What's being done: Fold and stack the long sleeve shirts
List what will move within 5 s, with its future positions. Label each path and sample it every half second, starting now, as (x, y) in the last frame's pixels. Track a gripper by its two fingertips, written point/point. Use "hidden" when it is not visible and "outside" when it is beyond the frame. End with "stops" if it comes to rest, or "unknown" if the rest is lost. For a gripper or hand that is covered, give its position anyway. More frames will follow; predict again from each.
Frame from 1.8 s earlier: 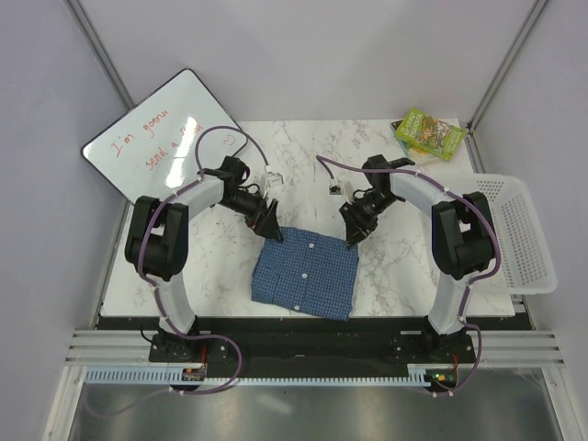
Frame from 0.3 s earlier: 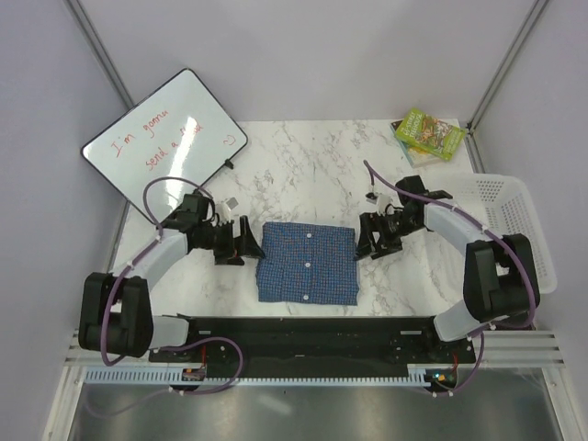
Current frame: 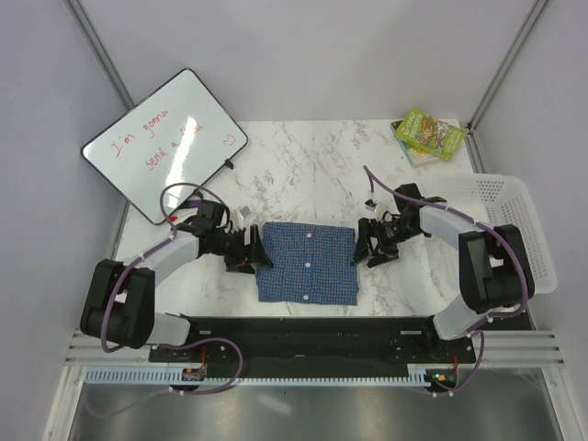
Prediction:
blue checked shirt: (308, 263) (310, 263) (311, 256) (310, 245) (309, 239) (309, 239) (309, 240) (321, 242) (327, 238) (327, 234) (329, 229)
robot's left gripper: (255, 271)/(272, 266) (276, 269)/(278, 268) (279, 262)/(279, 262) (272, 239)/(277, 236) (281, 244)/(286, 244) (280, 266)/(285, 262) (299, 197)/(302, 196) (288, 230)/(293, 225) (256, 228)/(265, 222) (269, 240)/(283, 231) (282, 231)/(294, 221)
robot's right gripper: (351, 263)/(366, 265) (345, 266)/(358, 270) (348, 262)/(348, 262) (343, 239)/(355, 241) (326, 254)/(334, 250) (331, 276)/(337, 276) (320, 224)/(325, 223) (331, 210)/(336, 211) (282, 209)/(287, 202) (318, 220)/(323, 215) (329, 221)/(332, 216)

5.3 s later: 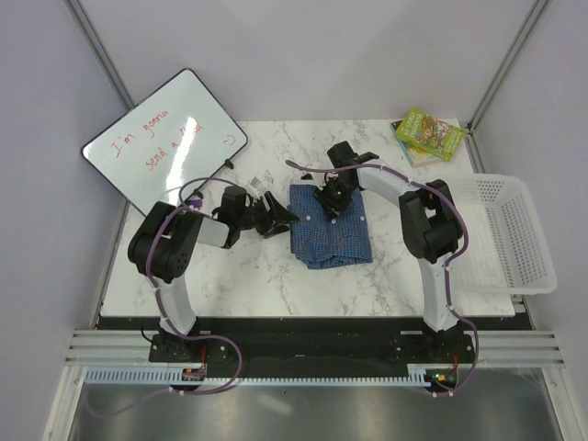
blue checked shirt: (330, 226) (330, 226) (330, 226) (329, 225) (329, 225) (329, 224) (331, 223) (333, 224) (332, 225) (330, 226) (313, 189)
robot's left gripper: (289, 228)/(299, 219) (294, 226)/(299, 220) (291, 228)/(294, 225) (270, 229)/(278, 215) (250, 225)/(260, 209) (249, 225)/(260, 209) (257, 223)/(268, 206) (283, 226)/(291, 208) (298, 232)/(306, 216) (304, 229)/(308, 221) (298, 219)/(300, 217)
robot's right gripper: (329, 219)/(332, 215) (329, 218)/(332, 214) (326, 216)/(333, 207) (291, 232)/(306, 216) (284, 237)/(297, 225) (293, 238)/(300, 233) (301, 231)/(301, 231) (299, 234)/(299, 234) (299, 234)/(299, 234) (295, 234)/(295, 234) (296, 223)/(318, 207)

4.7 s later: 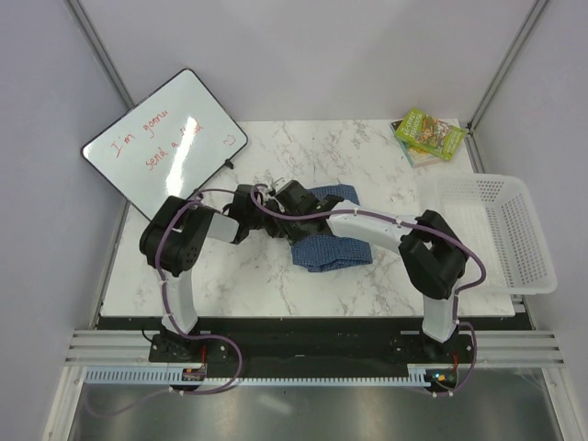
blue checked shirt: (329, 228) (296, 151) (288, 187) (286, 223) (290, 240) (295, 245) (307, 255) (312, 250) (312, 246) (307, 248) (304, 250)
robot's left gripper: (304, 228)/(306, 225) (293, 161)/(296, 160) (287, 180)/(288, 184) (294, 251)/(294, 260) (282, 234)/(287, 268) (239, 228)/(257, 245) (246, 245)/(259, 246) (261, 248)/(261, 248) (279, 182)/(292, 183) (254, 229)/(267, 225) (268, 250)/(271, 249)
robot's right gripper: (288, 237)/(299, 230) (330, 197)/(357, 184) (361, 186)/(389, 177) (366, 188)/(393, 178) (316, 195)/(327, 183) (320, 241)/(321, 239) (311, 226)/(313, 222) (341, 233)/(343, 229) (331, 262)/(333, 259) (284, 256)/(287, 251) (322, 203)/(328, 197)

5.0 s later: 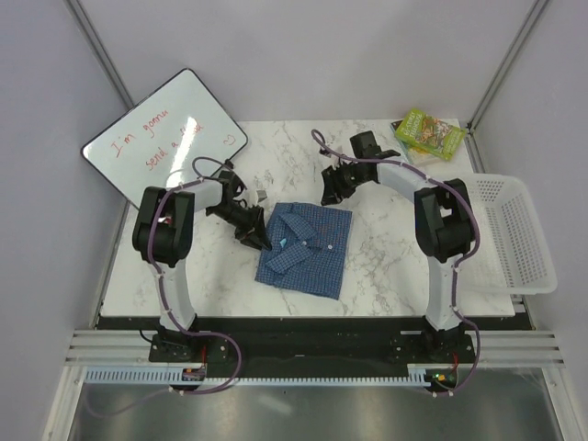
blue checked shirt: (305, 250) (296, 252) (296, 254) (296, 255) (296, 255) (297, 255) (298, 251) (299, 245) (300, 243) (295, 245) (249, 261)
robot's left gripper: (268, 250)/(271, 249) (272, 218)/(275, 217) (254, 210)/(266, 211) (254, 227)/(263, 228) (249, 234)/(259, 235) (253, 237)/(253, 237) (252, 229)/(252, 229) (250, 226)/(251, 226) (263, 188)/(279, 211) (298, 225)/(303, 250) (250, 242)/(253, 268)
robot's right gripper: (322, 203)/(328, 197) (337, 248)/(341, 245) (340, 228)/(348, 223) (329, 226)/(336, 220) (330, 229)/(332, 227) (333, 226)/(333, 226) (338, 219)/(338, 219) (338, 219)/(338, 219) (339, 199)/(355, 192) (363, 196)/(383, 191) (367, 199)/(386, 194)

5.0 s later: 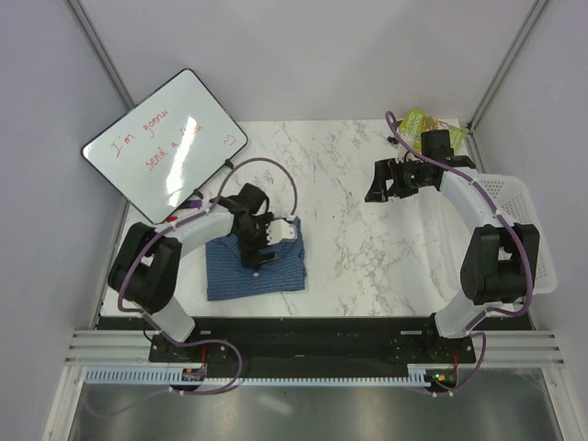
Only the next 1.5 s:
blue checked shirt: (255, 260) (195, 265) (156, 265) (154, 266)
robot's left gripper: (256, 242)/(258, 267) (192, 252)/(192, 278) (158, 248)/(154, 275) (158, 234)/(153, 263)

